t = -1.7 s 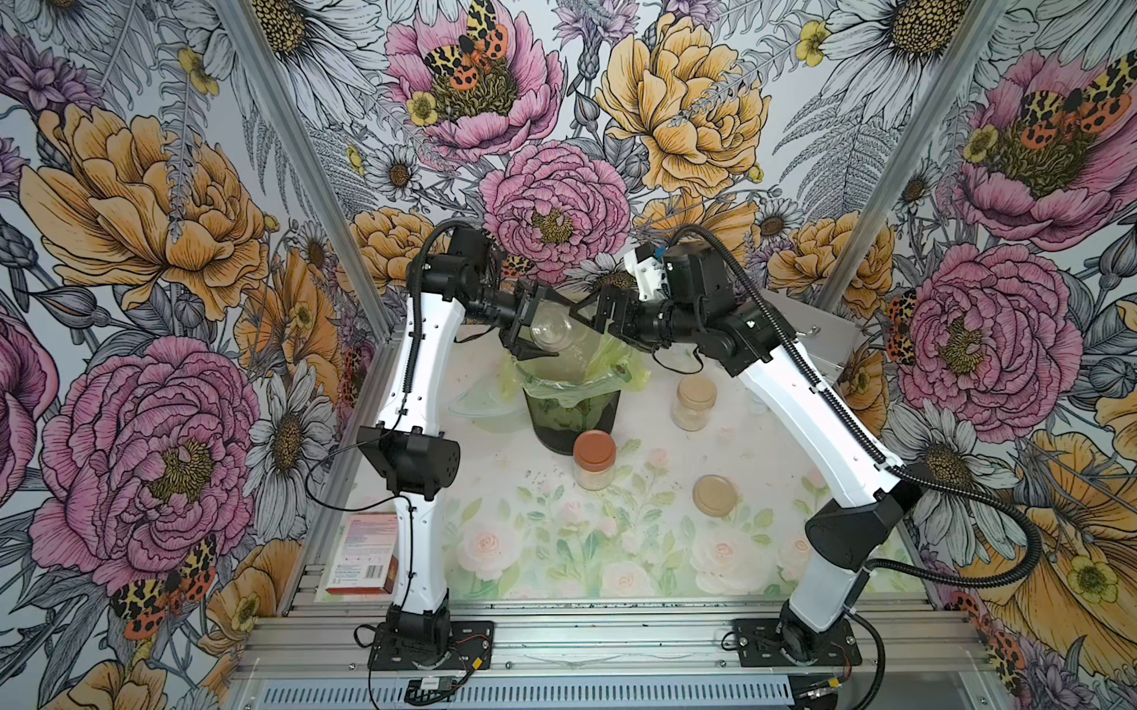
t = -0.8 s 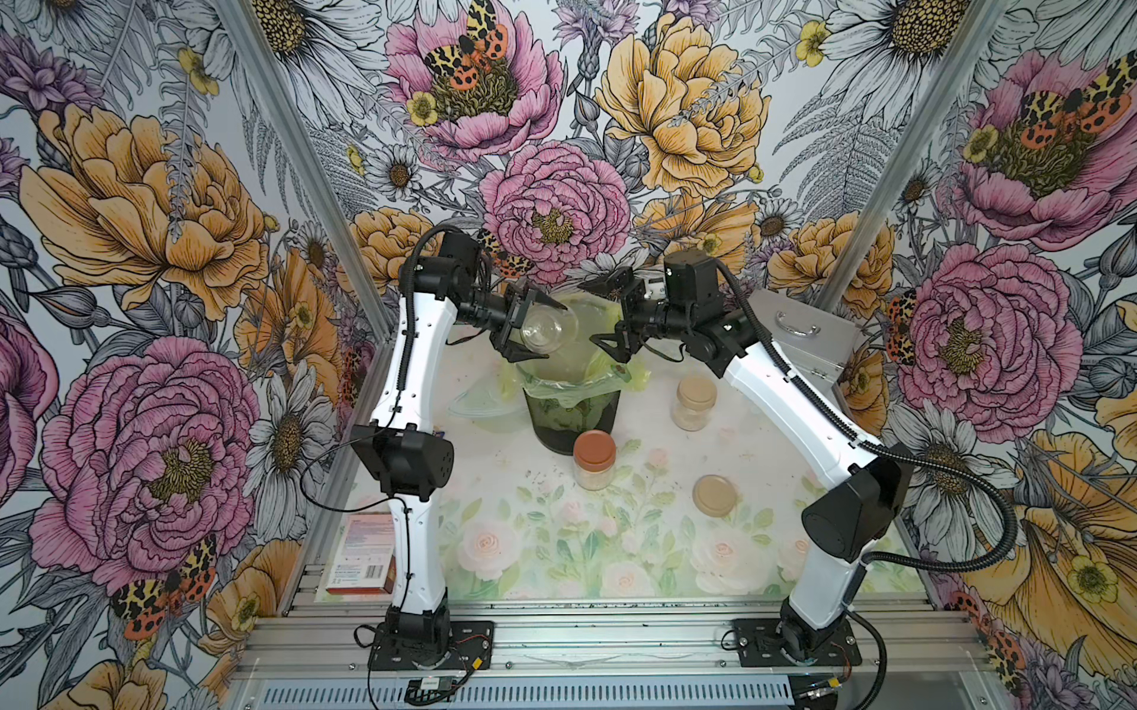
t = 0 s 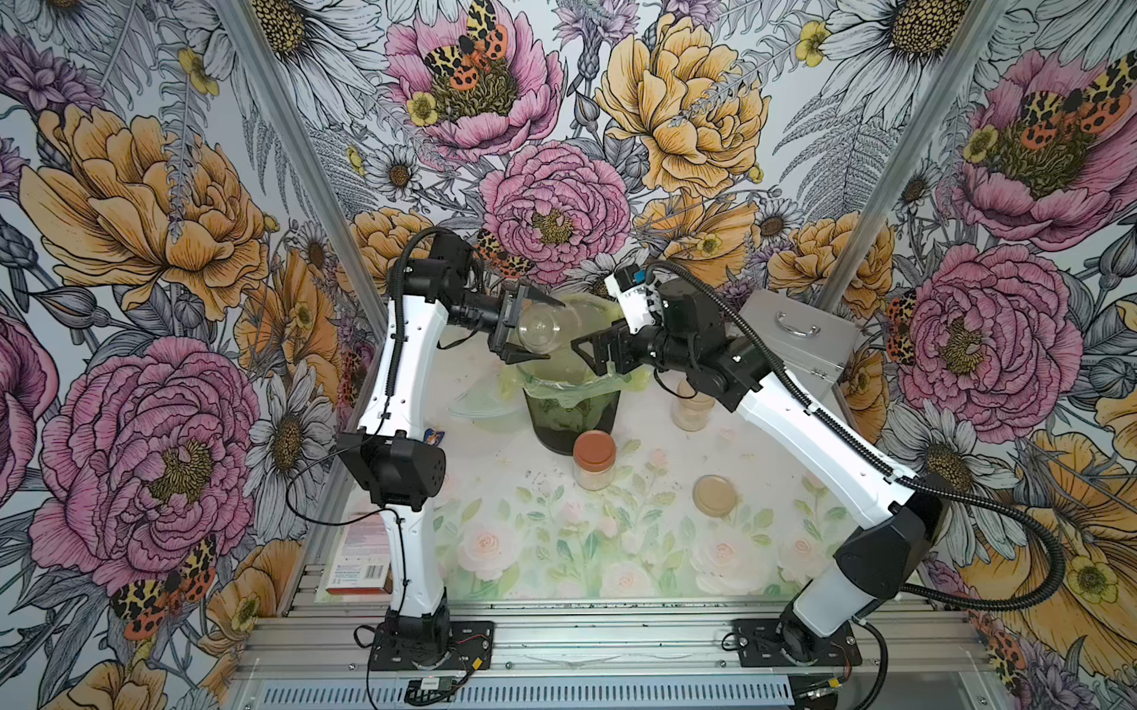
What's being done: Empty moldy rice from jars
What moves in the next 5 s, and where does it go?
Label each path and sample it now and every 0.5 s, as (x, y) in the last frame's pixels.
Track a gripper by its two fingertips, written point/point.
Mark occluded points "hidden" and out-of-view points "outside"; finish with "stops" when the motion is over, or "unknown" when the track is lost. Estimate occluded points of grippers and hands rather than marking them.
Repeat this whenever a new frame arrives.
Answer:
clear empty glass jar: (542, 327) (546, 323) (548, 321) (551, 320) (553, 319) (554, 318) stops
robot's left gripper: (550, 353)/(563, 305) (551, 348)/(562, 299) (552, 348)/(563, 298) (558, 347)/(569, 298) (559, 348)/(570, 299) (560, 349)/(572, 300) (560, 349)/(572, 300) (560, 349)/(572, 299) (559, 344)/(571, 294) (559, 343)/(571, 288) (557, 339)/(569, 282)
robot's right gripper: (575, 343)/(614, 326) (575, 364)/(610, 325) (566, 351)/(596, 303) (555, 350)/(579, 304) (552, 339)/(578, 295) (549, 336)/(573, 297) (548, 335)/(572, 295) (547, 335)/(572, 296) (545, 329)/(571, 290) (546, 326)/(573, 288) (551, 324)/(580, 288)

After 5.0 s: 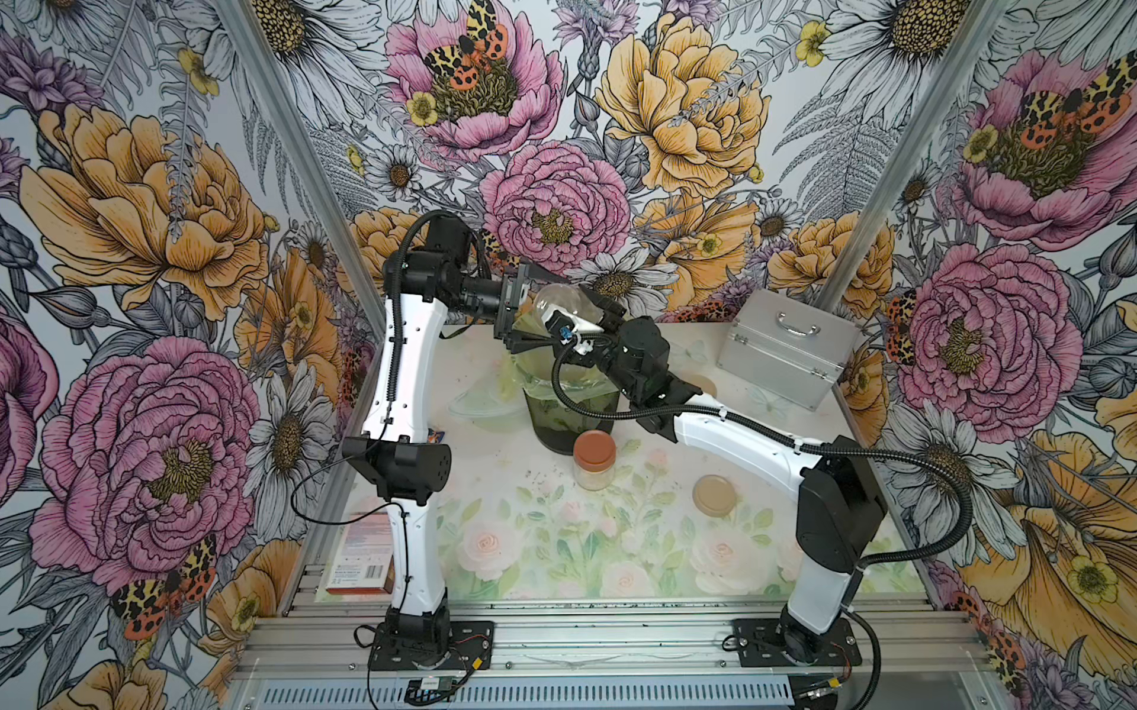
clear empty glass jar: (560, 311) (564, 306) (568, 302) (572, 298) (584, 292) (592, 289) (592, 289) (586, 291) (571, 303) (549, 323) (551, 320)
robot's left gripper: (557, 339)/(569, 282) (541, 330)/(549, 273) (524, 320)/(533, 265) (512, 309)/(524, 257) (525, 320)/(543, 273) (514, 322)/(532, 275) (508, 329)/(526, 283) stops
robot's right gripper: (551, 324)/(580, 288) (554, 327)/(583, 291) (556, 331)/(586, 296) (557, 327)/(591, 296) (567, 321)/(604, 302) (568, 326)/(603, 314) (564, 311)/(596, 307) (561, 303)/(586, 311) (561, 313)/(586, 322) (528, 350)/(563, 332) (535, 345)/(570, 326)

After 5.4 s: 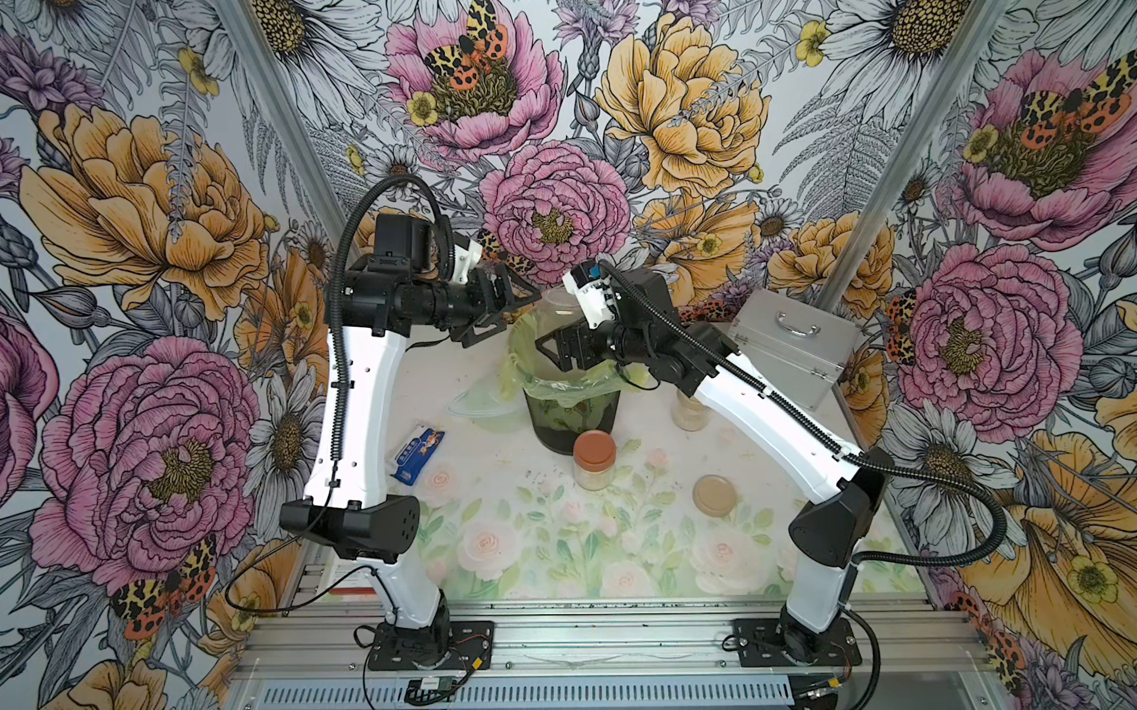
robot's left gripper: (507, 325)/(540, 295) (529, 324)/(573, 312) (537, 329)/(584, 327) (534, 328)/(580, 326) (536, 327)/(582, 324) (553, 329)/(595, 321) (564, 332)/(600, 323) (566, 325)/(599, 314) (565, 326)/(597, 311) (559, 331)/(587, 307) (551, 338)/(573, 308)
robot's right gripper: (538, 343)/(572, 328) (539, 349)/(573, 334) (543, 355)/(577, 341) (547, 358)/(581, 343) (550, 355)/(584, 339) (554, 357)/(588, 340) (559, 361)/(593, 343) (560, 352)/(596, 335) (560, 349)/(596, 332) (553, 334)/(594, 313) (566, 313)/(610, 291)

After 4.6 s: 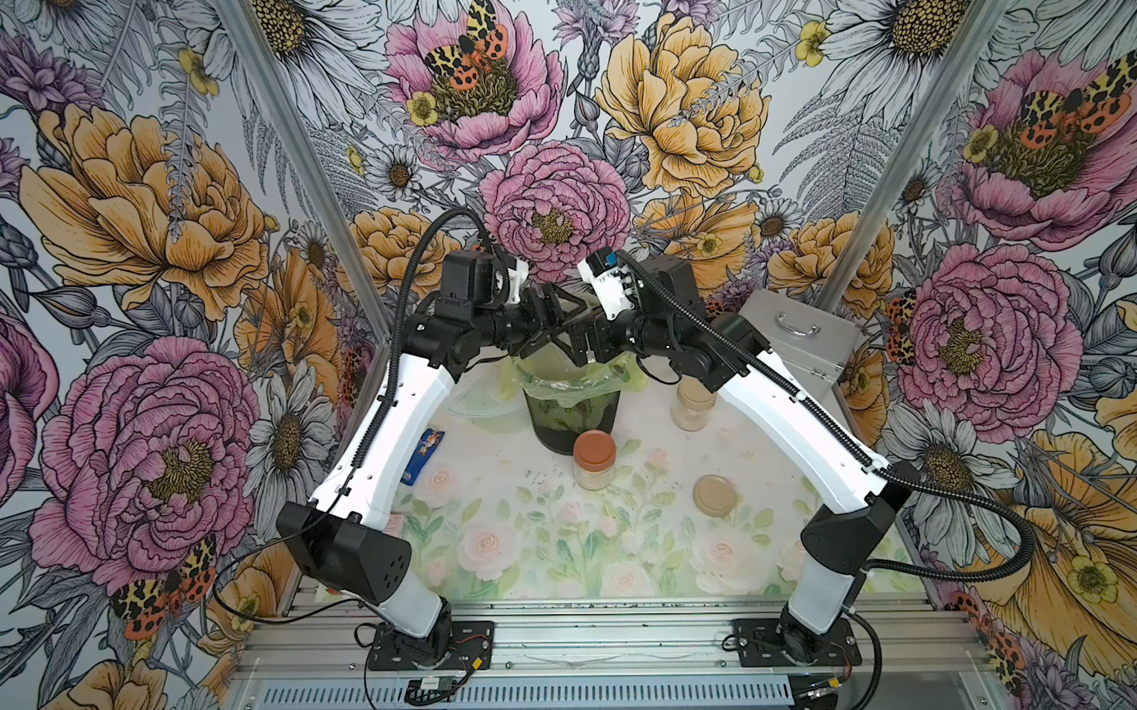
clear empty glass jar: (567, 314) (542, 326) (517, 338) (491, 350) (465, 362) stops
robot's left gripper: (559, 332)/(586, 307) (546, 339)/(567, 307) (503, 343)/(502, 302) (482, 379)/(464, 341) (462, 381)/(436, 346) stops
robot's right gripper: (553, 333)/(595, 312) (574, 305)/(619, 284) (574, 316)/(617, 305) (522, 350)/(564, 355) (496, 353)/(534, 371) (495, 356)/(521, 369) (482, 359)/(503, 370) (472, 365)/(489, 374) (496, 361)/(507, 367) (485, 358)/(504, 368) (473, 369)/(486, 376)

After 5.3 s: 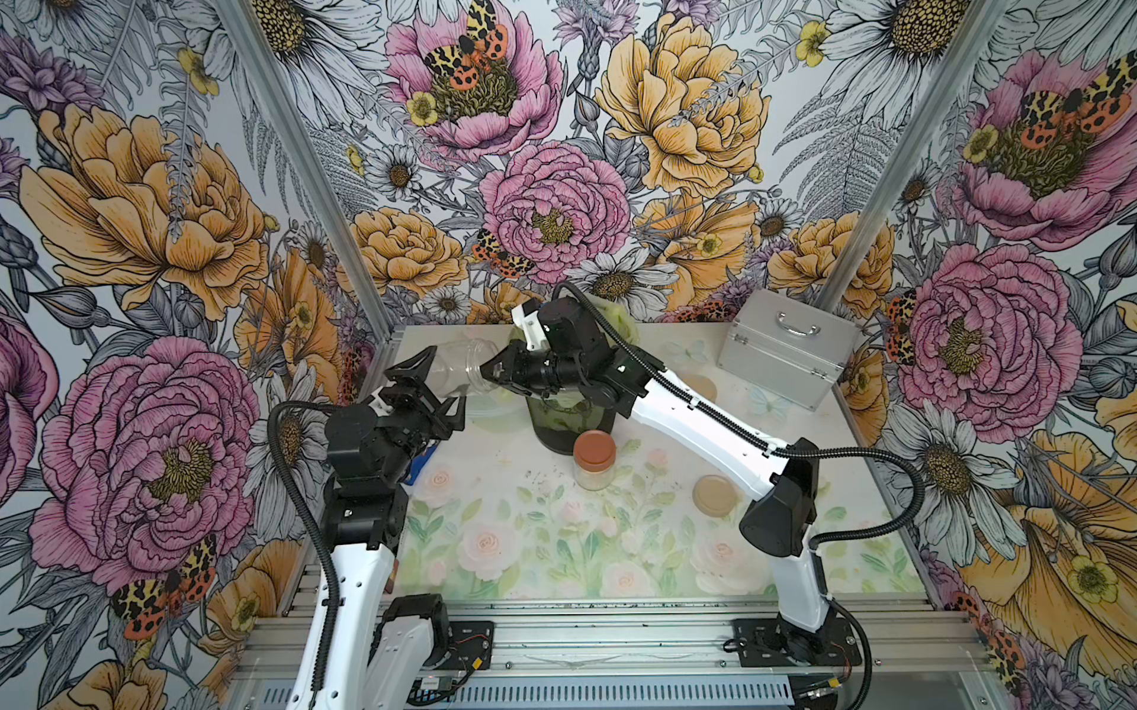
clear empty glass jar: (460, 367) (460, 367) (463, 367) (466, 367) (469, 366) (479, 346) (520, 344) (590, 353) (660, 362) (713, 399) (762, 433)
robot's left gripper: (463, 386)/(435, 348) (462, 386)/(435, 348) (466, 387)/(435, 345) (466, 388)/(439, 345) (468, 386)/(443, 343) (459, 389)/(434, 346) (455, 392)/(437, 347) (456, 385)/(454, 340) (492, 399)/(507, 360) (500, 408)/(520, 370) (501, 417)/(522, 381)
robot's right gripper: (478, 372)/(483, 374) (478, 372)/(483, 374) (479, 373)/(484, 376) (483, 373)/(488, 375) (488, 371)/(493, 373) (497, 354)/(502, 356) (527, 357)/(531, 360) (606, 352)/(610, 355) (676, 372)/(679, 376) (736, 415)/(740, 418) (792, 446)/(797, 449)

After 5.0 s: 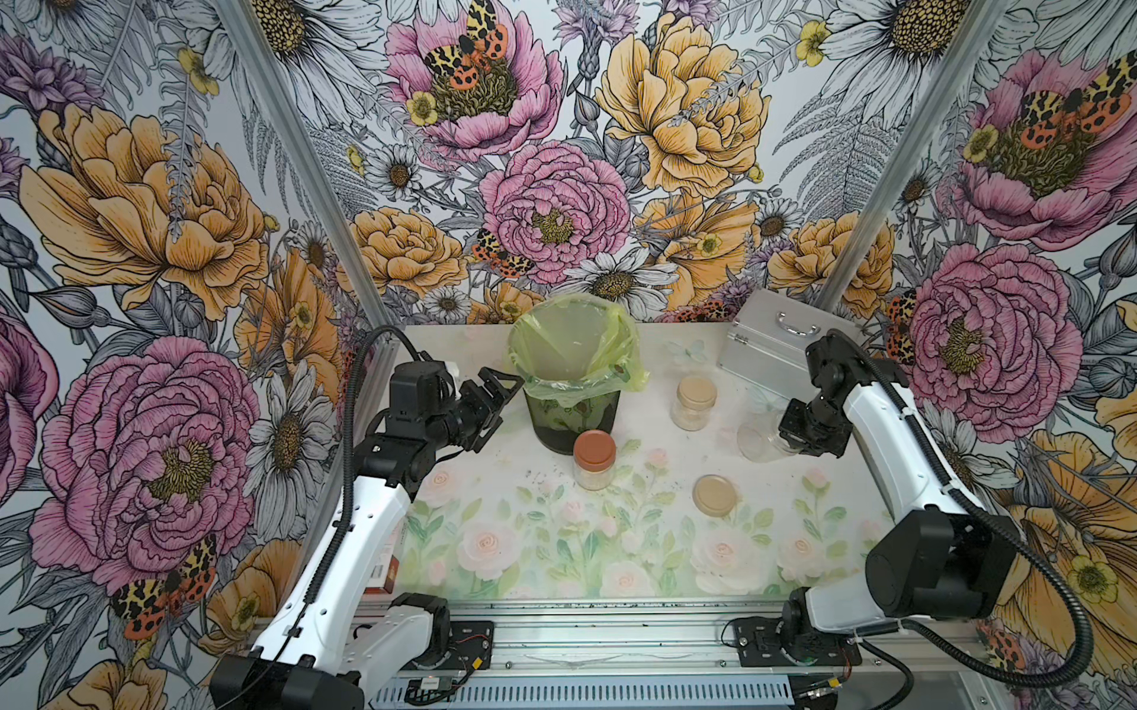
clear empty glass jar: (766, 435) (773, 446) (780, 458) stops
robot's left gripper: (501, 418)/(522, 381) (501, 422)/(522, 386) (499, 422)/(520, 386) (500, 425)/(521, 388) (499, 427)/(521, 391) (489, 444)/(512, 410) (469, 460)/(493, 424) (462, 470)/(487, 433) stops
robot's right gripper: (793, 447)/(799, 450) (812, 448)/(818, 449) (805, 459)/(813, 460) (791, 448)/(828, 453) (757, 418)/(812, 421) (667, 437)/(718, 436) (592, 457)/(641, 452) (567, 455)/(615, 451) stops

